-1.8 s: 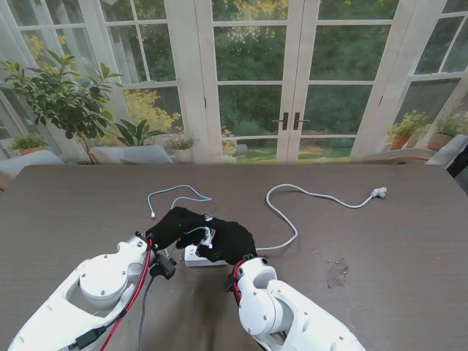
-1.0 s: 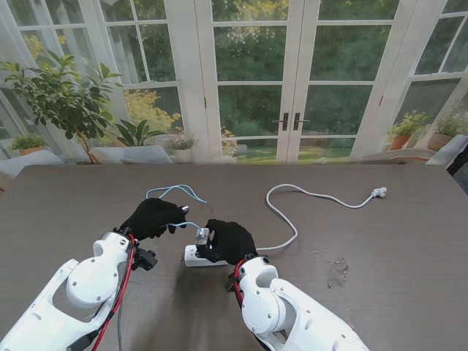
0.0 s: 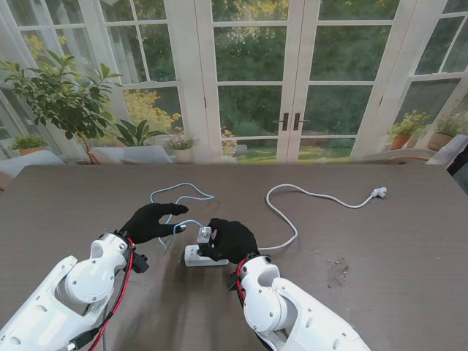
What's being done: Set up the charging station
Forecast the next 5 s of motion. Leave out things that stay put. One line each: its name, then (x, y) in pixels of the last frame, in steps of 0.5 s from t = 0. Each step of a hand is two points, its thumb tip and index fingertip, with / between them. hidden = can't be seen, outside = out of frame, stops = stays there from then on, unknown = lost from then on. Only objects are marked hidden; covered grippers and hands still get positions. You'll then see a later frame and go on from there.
left hand: (184, 227)/(187, 210) (192, 245)/(197, 224) (195, 254)/(201, 233) (194, 258)/(201, 238) (195, 259)/(201, 240) (195, 259)/(200, 239) (195, 260)/(199, 240) (195, 261)/(198, 241) (194, 263)/(199, 244) stops

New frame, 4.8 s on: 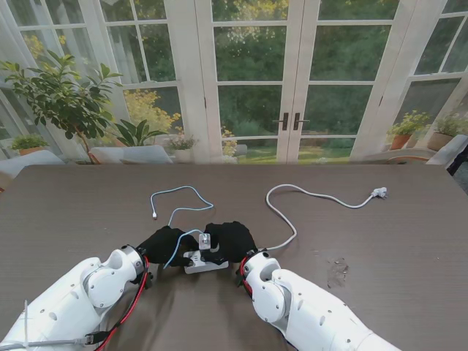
right hand: (201, 257)/(205, 233) (200, 259)/(205, 235) (200, 260)/(204, 236) (200, 261)/(203, 236) (200, 262)/(203, 237) (200, 263)/(203, 237) (201, 263)/(204, 237) (202, 264)/(204, 239) (203, 265)/(203, 240) (204, 266)/(201, 239) (205, 269)/(200, 238)

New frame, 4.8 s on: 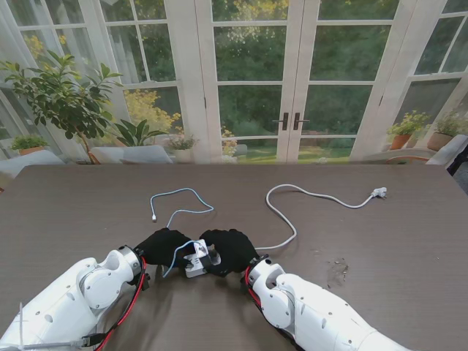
right hand: (205, 269)/(200, 238) (204, 269)/(201, 236) (202, 266)/(204, 227) (200, 261)/(203, 226) (199, 260)/(198, 236) (197, 259)/(196, 243) (197, 256)/(197, 247) (196, 255)/(195, 246) (195, 254)/(195, 245) stops

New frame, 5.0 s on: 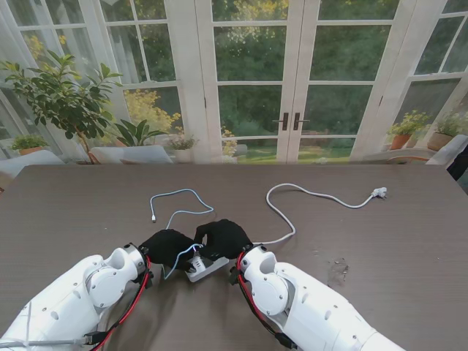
left hand: (195, 271)/(197, 249) (195, 271)/(197, 250) (194, 272)/(196, 250) (192, 273)/(195, 251) (190, 276)/(193, 253) (189, 279)/(193, 255) (191, 278)/(195, 254) (196, 275)/(199, 251) stops

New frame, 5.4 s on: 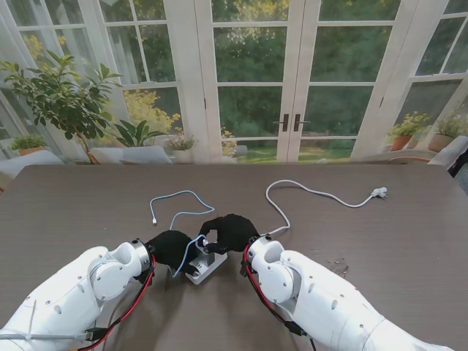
left hand: (197, 274)/(200, 252) (197, 275)/(199, 252) (197, 275)/(199, 252) (197, 275)/(199, 252) (196, 275)/(199, 252) (195, 276)/(198, 252) (193, 276)/(196, 253) (191, 279)/(194, 255) stops
right hand: (204, 249)/(200, 238) (204, 250)/(199, 240) (203, 251)/(198, 241) (204, 254)/(198, 244) (208, 257)/(202, 243) (217, 260)/(213, 235) (218, 255)/(216, 232) (209, 254)/(206, 233) (204, 256)/(202, 239) (204, 257)/(203, 242) (205, 257)/(206, 244)

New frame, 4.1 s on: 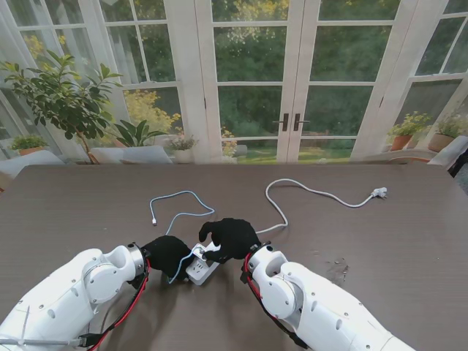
left hand: (189, 280)/(194, 256) (190, 280)/(195, 256) (191, 280)/(195, 256) (193, 280)/(196, 256) (198, 278)/(198, 255) (203, 271)/(203, 252) (203, 270)/(203, 252) (203, 272)/(202, 253) (199, 276)/(199, 255) (196, 279)/(195, 258) (195, 280)/(195, 259)
right hand: (203, 256)/(201, 240) (204, 257)/(204, 242) (205, 258)/(207, 245) (206, 259)/(209, 247) (204, 260)/(209, 249) (207, 263)/(208, 246) (216, 247)/(212, 238) (222, 250)/(213, 248) (226, 256)/(214, 255) (226, 259)/(212, 258) (225, 260)/(211, 260)

